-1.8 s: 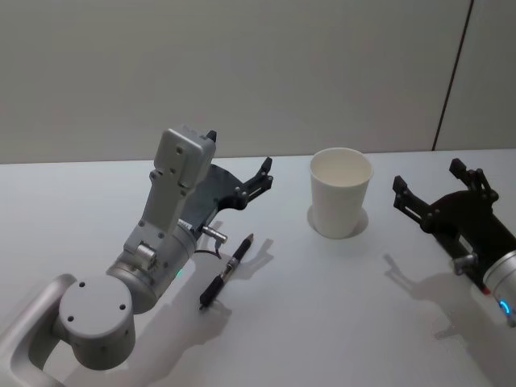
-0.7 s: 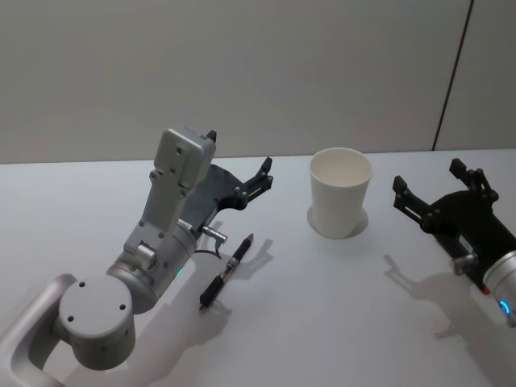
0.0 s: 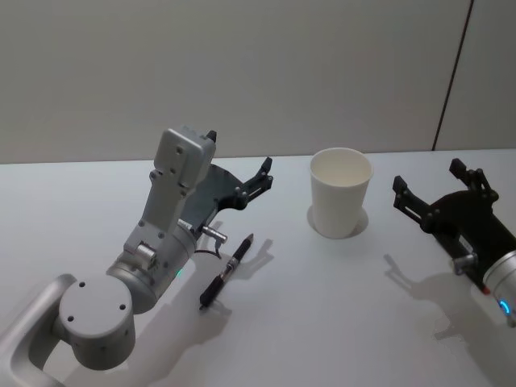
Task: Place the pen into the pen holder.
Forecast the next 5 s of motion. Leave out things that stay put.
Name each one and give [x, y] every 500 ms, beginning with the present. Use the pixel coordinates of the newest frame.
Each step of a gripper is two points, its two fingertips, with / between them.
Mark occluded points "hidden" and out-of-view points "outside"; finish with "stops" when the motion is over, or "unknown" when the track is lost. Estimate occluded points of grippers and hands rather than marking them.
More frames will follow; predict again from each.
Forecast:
robot's right gripper: [397, 179]/[451, 162] [397, 179]/[451, 162] [397, 179]/[451, 162] [397, 179]/[451, 162] [396, 178]/[451, 161] [386, 176]/[439, 159] [385, 172]/[435, 153] [416, 172]/[464, 154] [444, 182]/[492, 166] [440, 191]/[485, 177] [428, 207]/[472, 194]

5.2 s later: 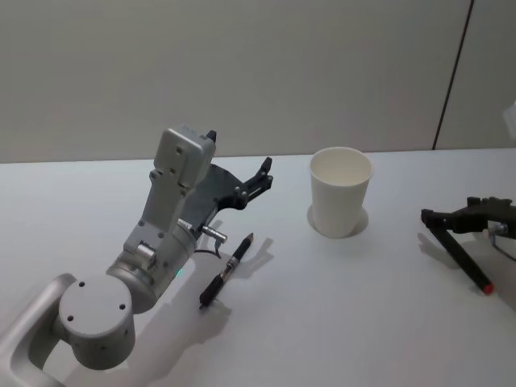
black marker with red ends: [457, 252] [457, 252] [457, 252] [457, 252] [455, 253] [454, 253] [454, 252] [453, 224] [447, 184] [439, 135] [423, 96]
robot's right gripper: [424, 213]/[468, 200] [419, 226]/[462, 214] [418, 236]/[461, 224] [422, 237]/[455, 228] [434, 235]/[445, 232] [436, 235]/[444, 233] [436, 234]/[444, 232] [436, 210]/[444, 207] [435, 170]/[444, 167] [429, 121]/[439, 117] [414, 60]/[425, 56]

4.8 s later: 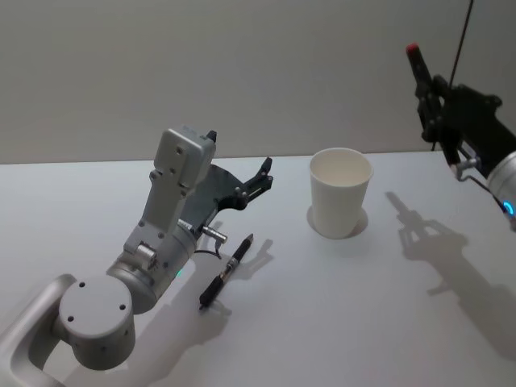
black marker with red ends: [434, 106] [408, 81] [382, 55] [363, 40] [354, 61] [347, 82] [343, 100] [340, 114] [339, 119] [336, 127] [328, 169]
robot's right gripper: [422, 87]/[433, 83] [393, 19]/[404, 15] outside [351, 6]/[363, 3] [350, 39]/[361, 36] [336, 60]/[346, 57] [333, 79]/[342, 76] [330, 94]/[340, 91] [330, 98]/[340, 95] [326, 106]/[335, 103] [314, 112]/[338, 104]

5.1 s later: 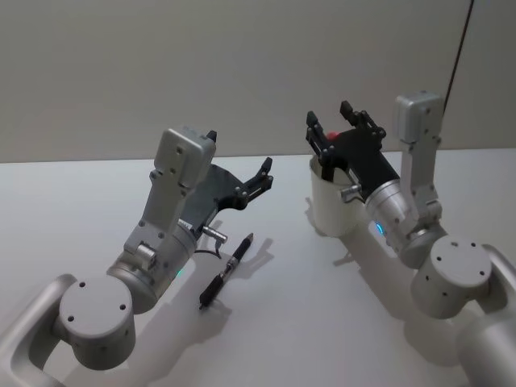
black marker with red ends: [327, 179] [328, 180] [340, 172] [341, 172] [334, 176] [331, 178] stops
robot's right gripper: [313, 112]/[339, 104] [301, 117]/[350, 102] [311, 99]/[363, 82] [352, 64]/[409, 47] [362, 90]/[415, 71] [353, 151]/[400, 129] [344, 212]/[386, 187] [343, 235]/[383, 209] [342, 241]/[382, 215] stops

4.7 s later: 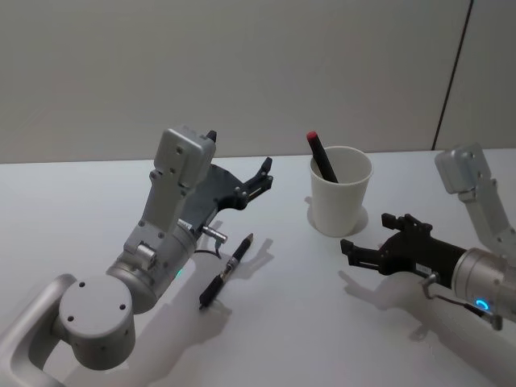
robot's left gripper: [214, 136]/[266, 162] [202, 149]/[254, 174] [178, 192]/[230, 214] [178, 222]/[227, 245] [183, 242]/[230, 266] [185, 253]/[232, 278] [190, 262]/[236, 287] [192, 267]/[238, 291] [197, 271]/[238, 292] [201, 273]/[235, 291] [202, 275]/[232, 290]

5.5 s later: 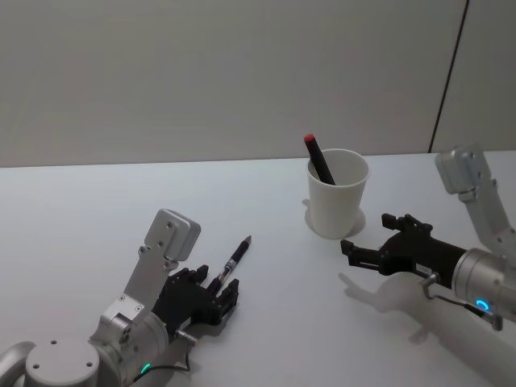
black ballpoint pen: [224, 274] [224, 274] [224, 274] [224, 274] [224, 274] [223, 273] [221, 273] [194, 251] [168, 214] [160, 175] [177, 132]
robot's left gripper: [204, 276]/[230, 289] [206, 277]/[227, 288] [207, 278]/[225, 287] [209, 280]/[222, 287] [210, 281]/[219, 286] [211, 282]/[219, 286] [210, 281]/[218, 286] [182, 261]/[191, 265] [155, 225]/[165, 229] [147, 188]/[158, 192] [164, 147]/[176, 151]

